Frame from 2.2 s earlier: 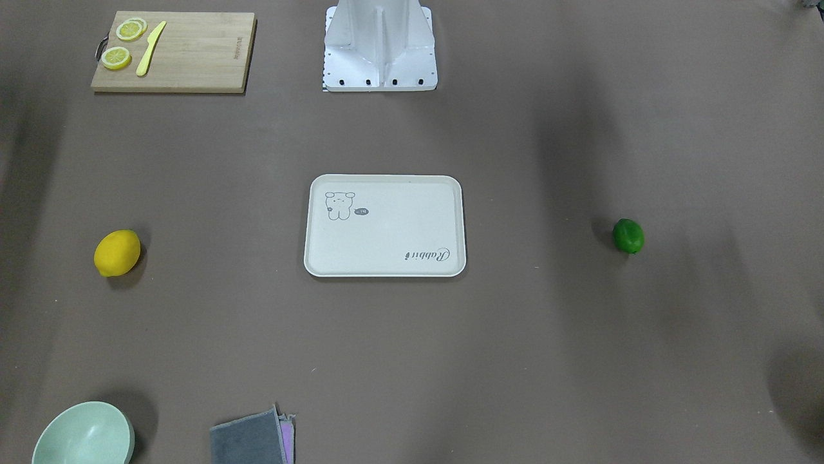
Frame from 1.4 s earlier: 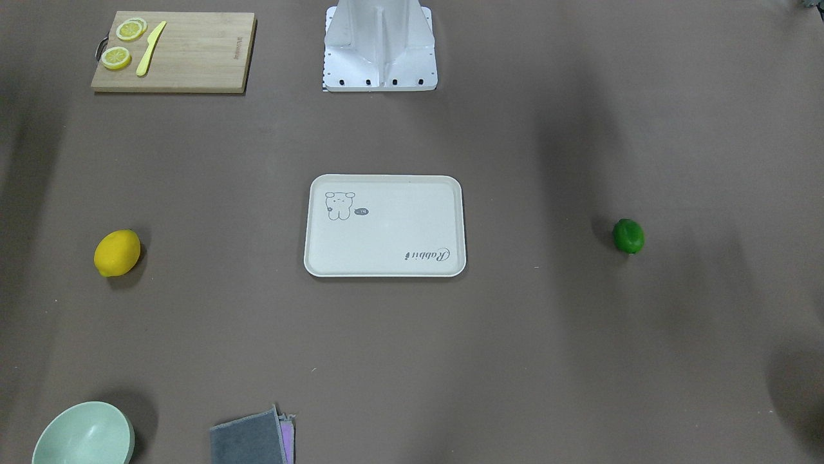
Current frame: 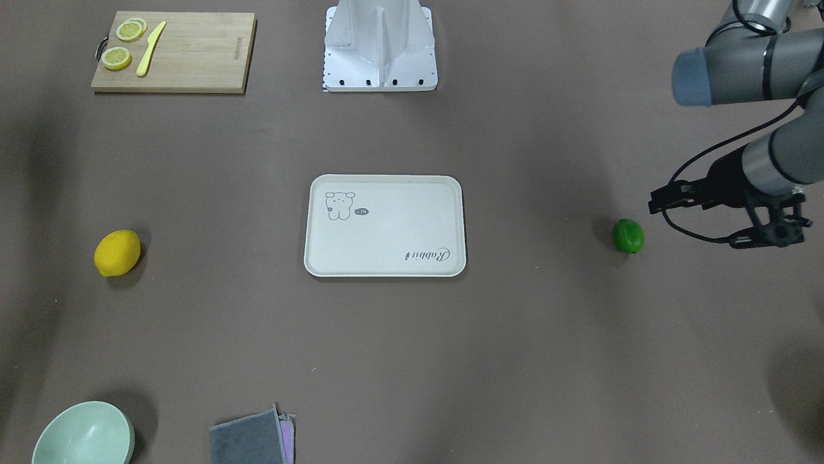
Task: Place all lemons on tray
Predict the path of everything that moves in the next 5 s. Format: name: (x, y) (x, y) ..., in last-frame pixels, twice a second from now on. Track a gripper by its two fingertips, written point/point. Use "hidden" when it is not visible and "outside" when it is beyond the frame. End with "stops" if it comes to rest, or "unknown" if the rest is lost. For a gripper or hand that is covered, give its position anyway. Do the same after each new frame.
yellow lemon: (117, 253) (117, 253) (117, 253) (117, 253) (117, 253) (117, 253) (118, 253) (131, 251) (198, 243) (266, 235) (306, 231)
green lime: (628, 236) (628, 236) (628, 236) (628, 236) (626, 234) (622, 231) (630, 218) (633, 205) (601, 208) (569, 211) (542, 211)
robot's left gripper: (701, 205)/(653, 208) (669, 232)/(625, 230) (658, 233)/(617, 232) (645, 235)/(609, 235) (632, 234)/(607, 235) (626, 231)/(604, 231) (639, 210)/(615, 211) (645, 197)/(620, 198) (626, 202)/(599, 203) (581, 204)/(553, 207) (551, 205)/(523, 209)
robot's right gripper: outside (2, 222)/outside (77, 240)/(22, 247) (113, 242)/(62, 250) (127, 246)/(79, 251) (134, 249)/(87, 253) (137, 251)/(95, 255) (142, 257)/(106, 262) (193, 264)/(154, 271) (284, 241)/(247, 248) (329, 217)/(295, 225)

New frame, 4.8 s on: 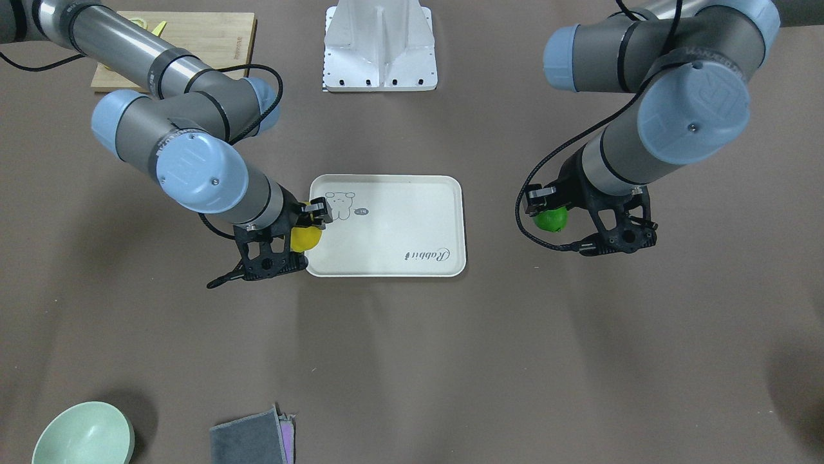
yellow lemon: (303, 231) (311, 231) (320, 231) stops
green lime: (551, 213) (531, 209) (510, 205) (490, 204) (470, 211) (450, 218) (437, 221) (432, 221) (427, 221) stops
robot's left gripper: (560, 207)/(532, 211) (542, 202)/(513, 206) (515, 196)/(486, 201) (502, 196)/(473, 200) (476, 198)/(449, 203) (452, 215)/(427, 220) (435, 216)/(411, 221) (441, 210)/(398, 219) (511, 212)/(466, 218) (626, 212)/(578, 214) (748, 183)/(701, 179)
robot's right gripper: (317, 223)/(283, 232) (333, 214)/(300, 222) (336, 217)/(303, 226) (333, 225)/(289, 238) (295, 250)/(247, 261) (187, 282)/(133, 287) (71, 275)/(14, 276) (15, 240)/outside outside outside outside

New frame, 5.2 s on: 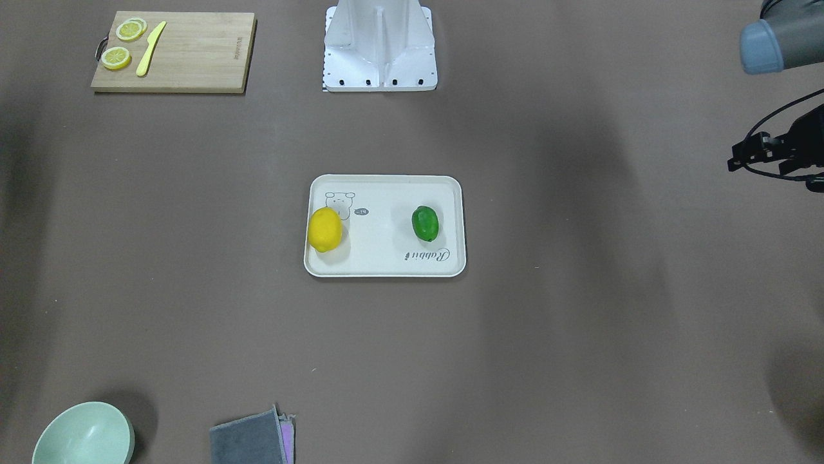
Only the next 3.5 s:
robot's left gripper: (775, 172)/(728, 168) outside/(795, 148) outside outside outside stops

